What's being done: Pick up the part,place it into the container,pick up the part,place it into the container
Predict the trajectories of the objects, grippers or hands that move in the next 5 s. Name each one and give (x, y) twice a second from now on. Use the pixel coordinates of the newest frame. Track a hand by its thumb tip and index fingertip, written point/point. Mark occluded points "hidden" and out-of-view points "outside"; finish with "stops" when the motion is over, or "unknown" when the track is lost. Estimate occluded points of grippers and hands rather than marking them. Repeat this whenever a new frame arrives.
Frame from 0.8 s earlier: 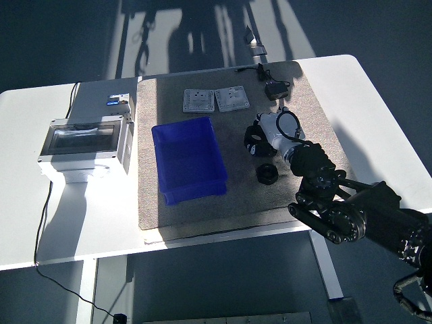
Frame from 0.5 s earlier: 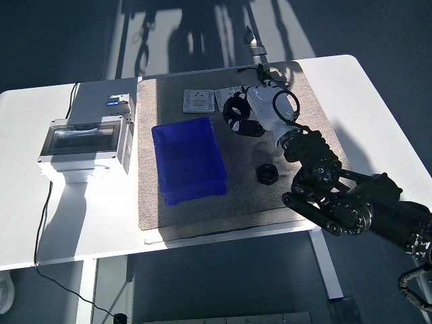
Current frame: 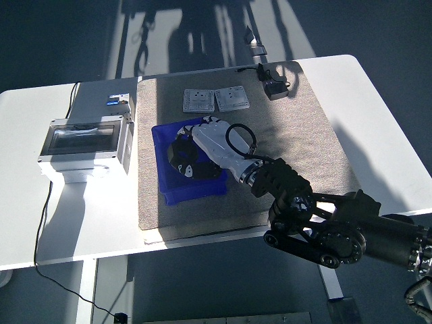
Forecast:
large black hex nut: (182, 154) (193, 158) (173, 174) stops
small black hex nut: hidden hidden (267, 173) (267, 173) (267, 174) (251, 156) (217, 137) (193, 158) (189, 152) (187, 148) (187, 148)
five-fingered robot hand: (180, 167)/(177, 138) (190, 171)/(185, 137) (219, 163)/(227, 118) (246, 176)/(254, 141) (260, 184)/(268, 159) (247, 165)/(253, 144) (216, 147)/(221, 125) (192, 169)/(190, 146) (230, 151)/(240, 116) (298, 141)/(305, 106) (382, 125)/(359, 113)

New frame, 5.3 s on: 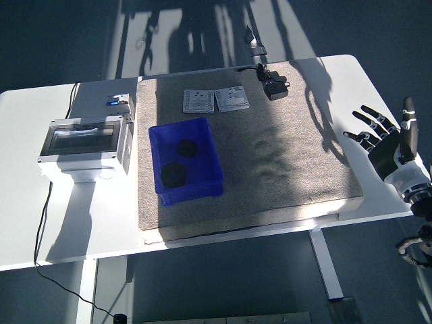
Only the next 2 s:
five-fingered robot hand: (408, 98)/(362, 107) (332, 86)/(320, 110) (295, 132)/(314, 151) (286, 156)/(309, 169) (288, 129)/(306, 143)

